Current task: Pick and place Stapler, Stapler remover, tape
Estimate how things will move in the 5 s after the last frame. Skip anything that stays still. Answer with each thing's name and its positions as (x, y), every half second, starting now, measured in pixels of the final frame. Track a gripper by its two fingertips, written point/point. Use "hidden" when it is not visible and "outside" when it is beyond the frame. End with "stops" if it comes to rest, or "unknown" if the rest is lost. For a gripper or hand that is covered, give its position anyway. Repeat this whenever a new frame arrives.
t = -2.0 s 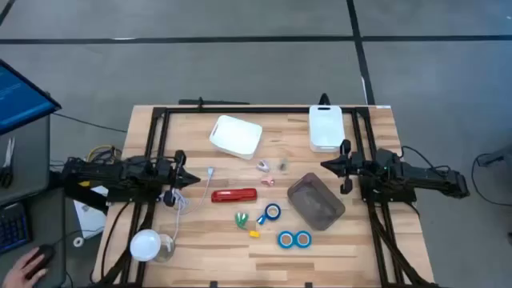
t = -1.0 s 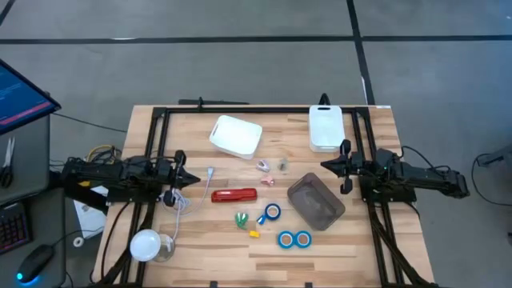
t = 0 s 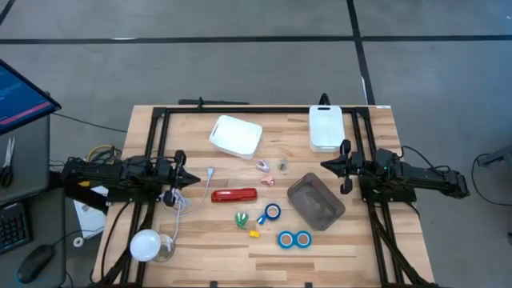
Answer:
red stapler: (234, 195) (234, 195) (234, 195) (234, 195) (234, 195) (234, 195) (234, 195) (234, 195) (234, 195) (234, 195) (237, 184)
robot's left gripper: (200, 180)/(200, 180) (200, 179)/(200, 180) (200, 179)/(200, 179) (201, 171)/(201, 171) (215, 170)/(215, 170) (233, 171)/(233, 171) (233, 176)/(233, 176) (235, 183)/(235, 190) (234, 187)/(235, 199) (234, 192)/(234, 197) (236, 185)/(236, 190)

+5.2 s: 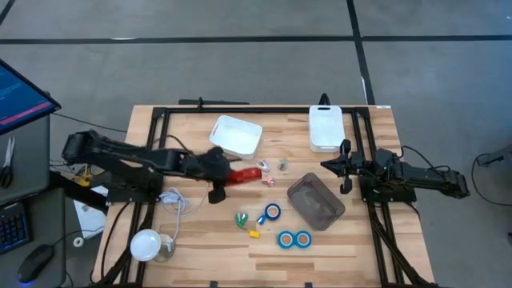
red stapler: (239, 177) (236, 143) (237, 134) (235, 136) (232, 139) stops
robot's left gripper: (235, 171)/(236, 177) (231, 132)/(232, 138) (236, 133)/(238, 139) (232, 132)/(234, 137) (231, 134)/(233, 139) (232, 131)/(234, 138) (237, 140)/(237, 140) (242, 156)/(242, 156) (240, 178)/(240, 178) (237, 182)/(237, 182) (237, 184)/(237, 184)

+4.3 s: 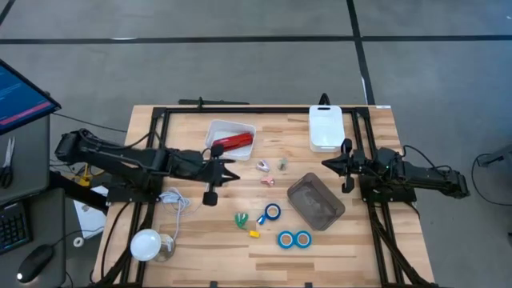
robot's right gripper: (322, 162)/(322, 162) (322, 160)/(322, 160) (316, 161)/(316, 161) (296, 163)/(296, 163) (287, 164)/(287, 164) (286, 155)/(286, 155) (285, 168)/(283, 161) (284, 166)/(282, 158) (286, 164)/(285, 158) (284, 163)/(284, 160) (279, 160)/(278, 157)

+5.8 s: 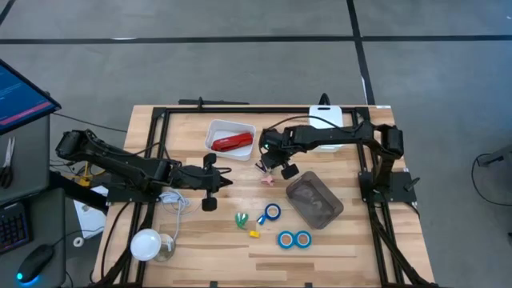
robot's right gripper: (272, 159)/(272, 159) (264, 172)/(264, 171) (265, 178)/(264, 171) (269, 181)/(269, 174) (266, 187)/(266, 179) (264, 186)/(264, 180) (264, 183)/(264, 181) (264, 185)/(264, 183) (264, 186)/(263, 183) (263, 184)/(263, 184) (262, 178)/(262, 178)

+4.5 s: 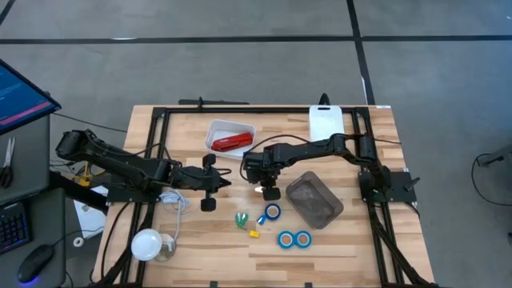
pink staple remover: (262, 187) hidden hidden hidden hidden hidden hidden hidden hidden hidden (326, 140)
robot's right gripper: (263, 184)/(263, 184) (262, 178)/(262, 178) (270, 156)/(270, 156) (296, 122)/(296, 122) (320, 124)/(320, 124) (329, 130)/(329, 130) (328, 136)/(328, 136) (325, 136)/(327, 133) (314, 130)/(315, 127) (287, 139)/(286, 136) (281, 130)/(281, 129)

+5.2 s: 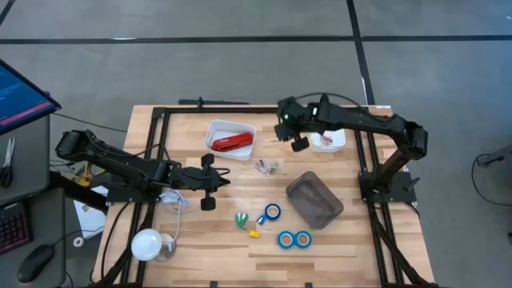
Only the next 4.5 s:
grey-green staple remover: (273, 168) (273, 168) (273, 168) hidden hidden (302, 169) (314, 166) stops
robot's right gripper: (283, 123)/(283, 123) (272, 131)/(272, 131) (272, 155)/(272, 155) (264, 164)/(263, 163) (274, 172)/(270, 164) (275, 172)/(272, 165) (266, 169)/(264, 162) (264, 161)/(267, 155) (261, 161)/(264, 156) (263, 166)/(266, 161)

